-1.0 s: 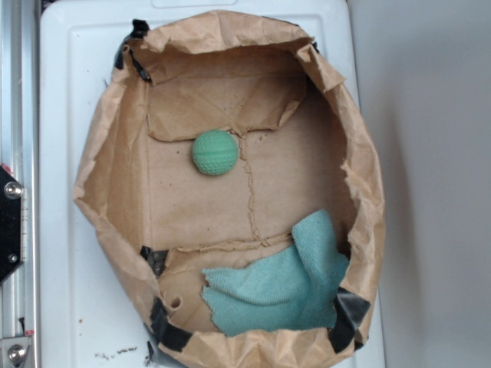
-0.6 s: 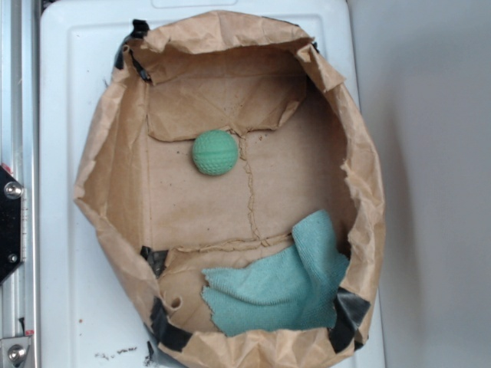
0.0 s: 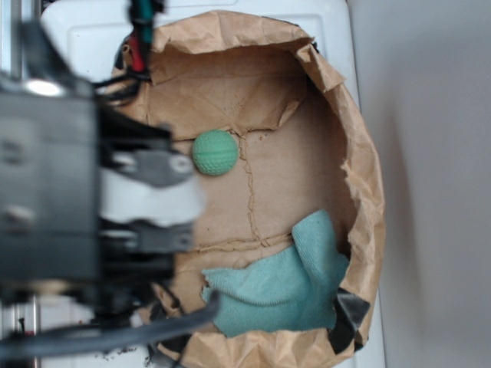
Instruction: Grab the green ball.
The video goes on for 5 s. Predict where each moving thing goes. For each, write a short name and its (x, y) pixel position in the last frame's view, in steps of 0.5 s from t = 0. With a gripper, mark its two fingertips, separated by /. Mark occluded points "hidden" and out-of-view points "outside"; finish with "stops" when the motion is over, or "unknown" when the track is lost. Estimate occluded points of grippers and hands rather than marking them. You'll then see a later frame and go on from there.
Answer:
green dimpled ball: (215, 153) hidden (215, 153) (215, 153) (215, 153) (213, 143) hidden hidden hidden hidden hidden
black robot gripper: (127, 257)/(127, 169) (197, 225)/(195, 134) (222, 201)/(213, 115) (233, 207)/(226, 121) (222, 202)/(216, 119) (215, 183)/(215, 112) (207, 188)/(213, 117) (194, 194)/(196, 117) (188, 199)/(188, 119) (188, 194)/(187, 114) (201, 192)/(198, 113)

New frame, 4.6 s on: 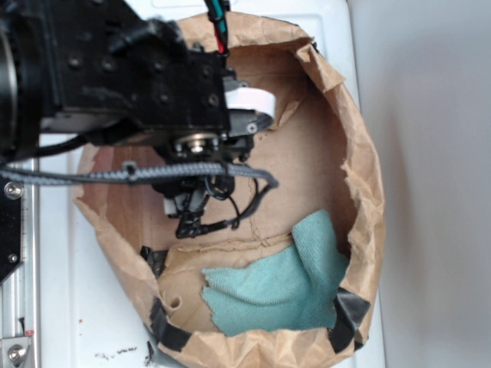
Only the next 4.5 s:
black robot gripper: (188, 193)/(186, 113) (205, 191)/(200, 113) (214, 191)/(209, 114) (213, 192)/(209, 114) (212, 193)/(209, 115) (194, 202)/(191, 120) (204, 199)/(200, 122) (218, 196)/(215, 127) (222, 191)/(224, 137) (231, 188)/(234, 140)

